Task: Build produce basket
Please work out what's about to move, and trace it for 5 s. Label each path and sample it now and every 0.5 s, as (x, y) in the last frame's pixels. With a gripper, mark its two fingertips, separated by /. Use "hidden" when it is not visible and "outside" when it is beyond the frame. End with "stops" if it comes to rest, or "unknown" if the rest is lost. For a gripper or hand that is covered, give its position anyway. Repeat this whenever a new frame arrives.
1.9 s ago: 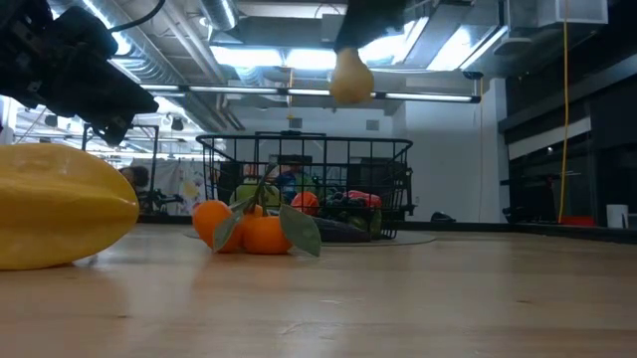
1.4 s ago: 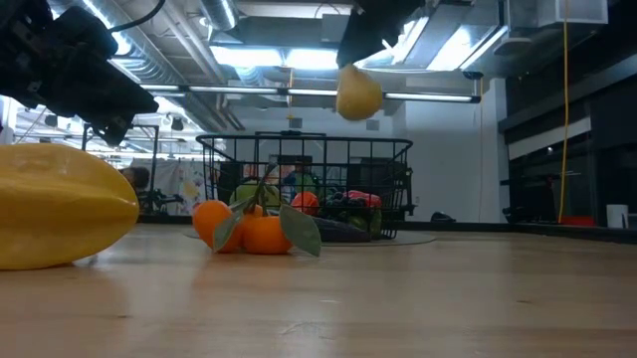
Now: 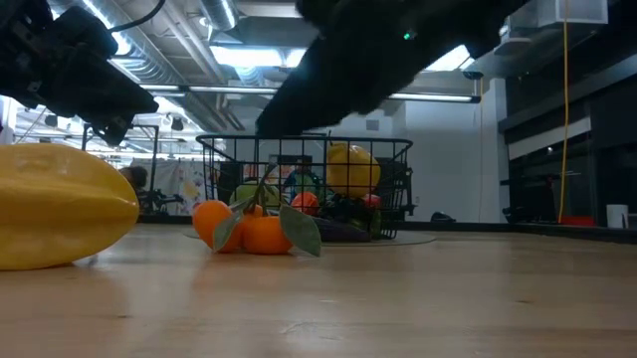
tangerine cluster with leaves: (253, 226) (253, 226) (237, 199) (218, 165) (217, 131) (292, 96) (314, 142) (318, 193) (318, 193) (318, 193) hidden
robot's right gripper: (254, 126)/(256, 128) (253, 177)/(258, 175) (247, 200)/(256, 195) (253, 198)/(253, 198) (212, 99)/(213, 99) (285, 79)/(285, 79) (302, 114)/(303, 112) (292, 90)/(298, 84) outside/(333, 16) (253, 147)/(257, 141) (295, 205)/(304, 194)

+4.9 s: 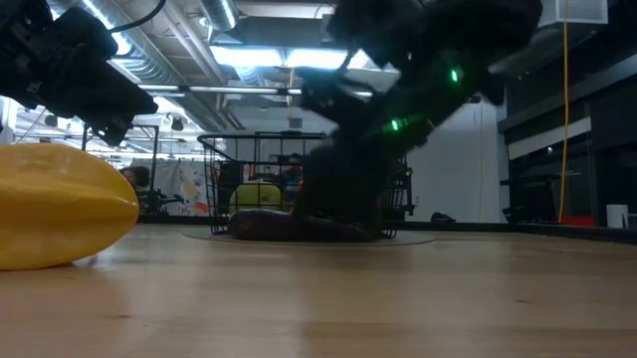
dark purple eggplant: (299, 227) (299, 227) (290, 227) (282, 228) (284, 228) (283, 228) (254, 209) (214, 128) (264, 79) (329, 46) (359, 98)
round grey mat: (310, 237) (310, 237) (305, 237) (299, 237) (297, 238) stops
green apple: (256, 205) (259, 206) (253, 206) (246, 206) stops
red chili pepper: hidden (302, 216) (296, 216) (291, 217) stops
robot's right gripper: (288, 202)/(297, 193) (294, 202)/(303, 191) (287, 223)/(297, 211) (281, 224)/(288, 212) (287, 235)/(295, 223) (289, 229)/(296, 222) (257, 200)/(258, 198) (237, 123)/(238, 122) (273, 77)/(274, 75) (332, 39)/(333, 37) (357, 85)/(357, 83)

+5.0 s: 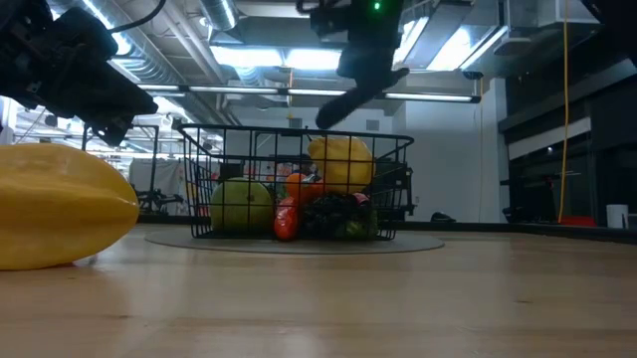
yellow pear: (341, 164) (341, 164) (341, 164) (341, 165) (341, 166) (341, 166) (341, 166) (341, 166) (341, 166) (345, 167) (313, 181)
tangerine cluster with leaves: (308, 190) (308, 190) (308, 190) (309, 190) (312, 191) (313, 191) (313, 191) (313, 191) (313, 191) (318, 188) (328, 189)
dark purple eggplant: (359, 98) (326, 119) (324, 119) (324, 119) (324, 119) (324, 119) (312, 142) (304, 171) (304, 171) (309, 171) (312, 171)
black wire basket: (296, 183) (296, 183) (296, 183) (297, 184) (299, 185) (300, 185) (300, 185) (300, 185) (300, 185) (307, 184) (310, 184)
green apple: (243, 206) (243, 206) (243, 206) (245, 206) (248, 206) (249, 206) (249, 206) (249, 206) (249, 206) (252, 205) (256, 205)
red chili pepper: (287, 219) (287, 219) (287, 219) (288, 219) (290, 219) (291, 219) (291, 219) (291, 219) (291, 219) (298, 219) (300, 223)
dark grape bunch: (335, 216) (335, 216) (335, 216) (337, 216) (339, 216) (339, 216) (339, 216) (339, 216) (339, 216) (346, 217) (348, 217)
robot's left gripper: (155, 105)/(152, 101) (155, 101)/(152, 97) (162, 118)/(160, 114) (165, 123)/(163, 118) (187, 143)/(187, 140) (186, 145)/(186, 141) (185, 142)/(184, 139) (184, 144)/(184, 140) (186, 141)/(185, 137) (194, 121)/(193, 117) (166, 99)/(166, 96)
robot's right gripper: (357, 85)/(357, 83) (325, 104)/(326, 104) (322, 104)/(323, 104) (322, 104)/(322, 104) (322, 105)/(322, 104) (321, 105)/(322, 104) (313, 103)/(317, 101) (326, 90)/(332, 89) outside/(379, 12) outside outside

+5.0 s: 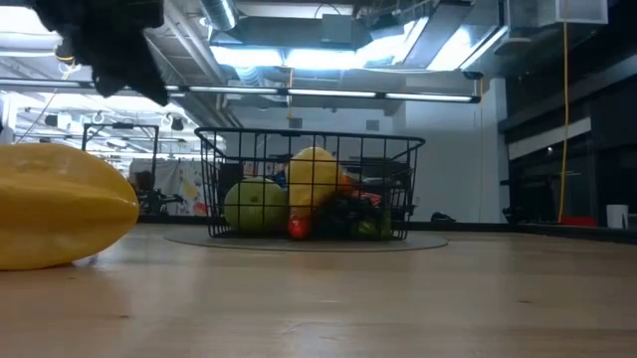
yellow star fruit: (48, 206) (54, 206) (154, 201) (192, 207) (230, 213) (239, 214) (234, 213) (206, 216) (180, 212) (185, 212) (177, 213)
robot's left gripper: (166, 99)/(166, 96) outside (165, 183)/(164, 178) (163, 189)/(161, 183) (115, 148)/(111, 141) (126, 90)/(120, 84) (140, 90)/(136, 86) (139, 92)/(135, 88) (140, 96)/(136, 92) (148, 95)/(145, 91) (149, 95)/(146, 91)
robot's right gripper: outside outside outside outside outside/(383, 14) (298, 57)/(296, 75) (260, 135)/(261, 146) (254, 186)/(255, 194) (238, 103)/(246, 117) (236, 104)/(241, 123) (227, 125)/(231, 145)

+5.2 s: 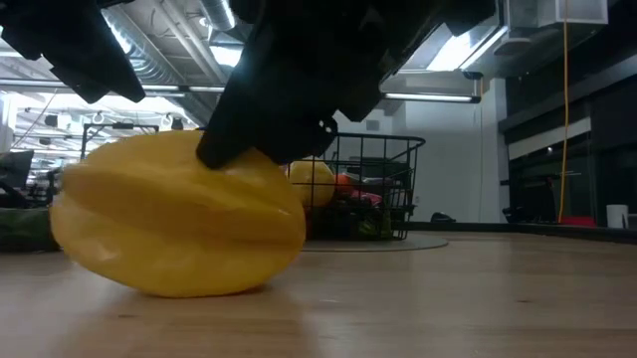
yellow star fruit: (178, 214) (243, 135) (308, 56) (312, 87) (300, 146) (296, 170) stops
long green pepper: (28, 230) (28, 230) (28, 230) (28, 230) (28, 230) (28, 230) (28, 230) (28, 230) (28, 230) (28, 230) (89, 233)
robot's left gripper: (149, 95)/(146, 91) (149, 95)/(146, 91) (150, 95)/(147, 91) (154, 95)/(151, 92) (156, 98)/(153, 95) (156, 98)/(153, 95) (158, 97)/(156, 94) (158, 97)/(156, 94) (159, 98)/(156, 95) (35, 173)/(29, 171) outside
robot's right gripper: (217, 164)/(222, 177) (219, 174)/(220, 175) (313, 49)/(313, 49) (297, 15)/(298, 15) (279, 34)/(289, 38) (298, 68)/(304, 78) (240, 111)/(251, 120) (247, 84)/(257, 92) outside (353, 17)/(363, 29) outside/(358, 11)

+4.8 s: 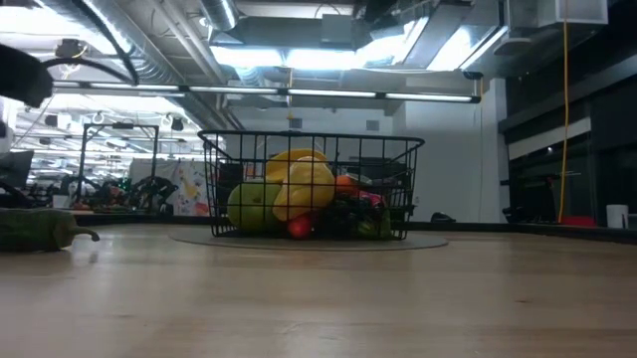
long green pepper: (28, 230) (181, 239) (249, 243) stops
robot's left gripper: outside (141, 192)/(138, 191) (174, 111)/(169, 103) (173, 53)/(169, 49) (152, 87)/(148, 83) (141, 81)/(137, 78) (136, 82)/(131, 80) stops
robot's right gripper: (348, 0)/(358, 16) outside/(354, 6) outside/(353, 2) outside outside outside outside outside (279, 29)/(293, 39) (246, 137)/(265, 140) (217, 221)/(242, 218)

